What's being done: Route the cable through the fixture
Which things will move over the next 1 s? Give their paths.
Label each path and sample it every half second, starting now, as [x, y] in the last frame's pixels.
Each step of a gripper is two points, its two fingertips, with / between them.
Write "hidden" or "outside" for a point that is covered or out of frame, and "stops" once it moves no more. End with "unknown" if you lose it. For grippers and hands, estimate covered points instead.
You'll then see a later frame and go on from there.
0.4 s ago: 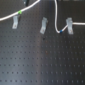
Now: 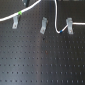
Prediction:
white cable: [56, 14] [50, 13] [45, 14]
robot gripper: outside [46, 7]/[46, 5] [41, 12]/[41, 10]

